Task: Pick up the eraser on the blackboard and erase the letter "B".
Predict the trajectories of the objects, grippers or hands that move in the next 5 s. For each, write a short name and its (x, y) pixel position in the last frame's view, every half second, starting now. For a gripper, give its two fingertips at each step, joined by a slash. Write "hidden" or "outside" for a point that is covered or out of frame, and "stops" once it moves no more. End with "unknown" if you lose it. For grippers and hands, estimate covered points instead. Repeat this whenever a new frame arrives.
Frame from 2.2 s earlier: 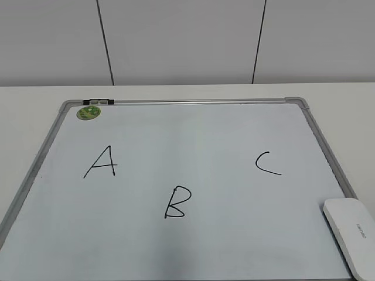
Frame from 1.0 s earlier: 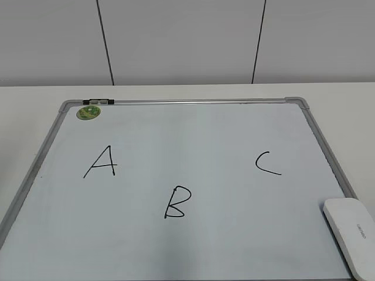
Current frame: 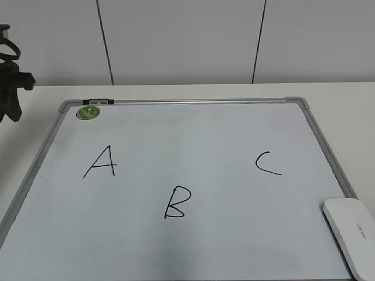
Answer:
white eraser: (357, 238) (357, 238) (357, 238) (357, 238) (357, 238) (357, 238) (357, 238) (357, 238) (357, 238) (357, 238) (343, 221)
robot's left gripper: (18, 115)/(33, 114) (33, 154)/(47, 154) (40, 167)/(53, 167) (47, 167)/(48, 167) stops
robot's right gripper: outside outside outside outside outside outside (360, 233)/outside (346, 236)/outside (340, 244)/outside (343, 244)/outside (341, 239)/(374, 236)

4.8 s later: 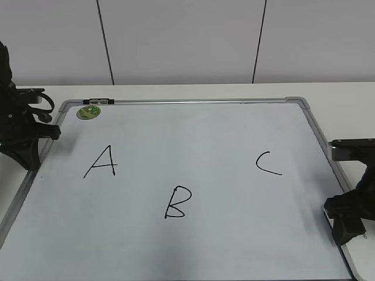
white eraser: (357, 238) (323, 197) (261, 181) (219, 182) (197, 195) (175, 216) (163, 228) (181, 209) (219, 178) (269, 141) (318, 145)
robot's right gripper: (342, 244)/outside (314, 192)/(347, 192) (236, 185)/(262, 177) (195, 185)/(219, 175) (182, 196)/(206, 182) (142, 232)/(169, 212) (142, 235)/(168, 212) (163, 212)/(189, 195) (198, 183)/(222, 171) (235, 126)/(262, 117) (313, 153)/(346, 146)

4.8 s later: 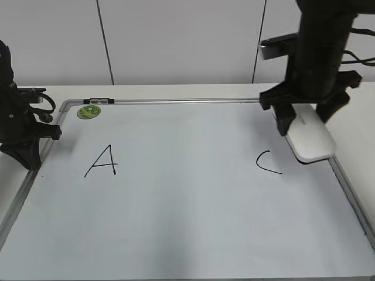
white eraser: (304, 130) (333, 162) (338, 171) (333, 168) (330, 167) stops
robot's left gripper: (47, 166)/(48, 166) (47, 166)/(48, 166) (47, 166)/(48, 166) (47, 166)/(48, 166) (47, 166)/(48, 166) (48, 166)/(49, 166) (48, 166)/(49, 166) (48, 164)/(49, 164) (20, 137)/(52, 137) outside/(38, 103) outside
robot's right gripper: (278, 130)/(308, 121) (329, 173)/(363, 166) (324, 176)/(356, 175) (312, 167)/(342, 167) (312, 167)/(341, 167) (312, 164)/(341, 162) (311, 167)/(340, 166) (309, 165)/(345, 163) (315, 146)/(353, 144) (329, 139)/(367, 137) (339, 166)/outside

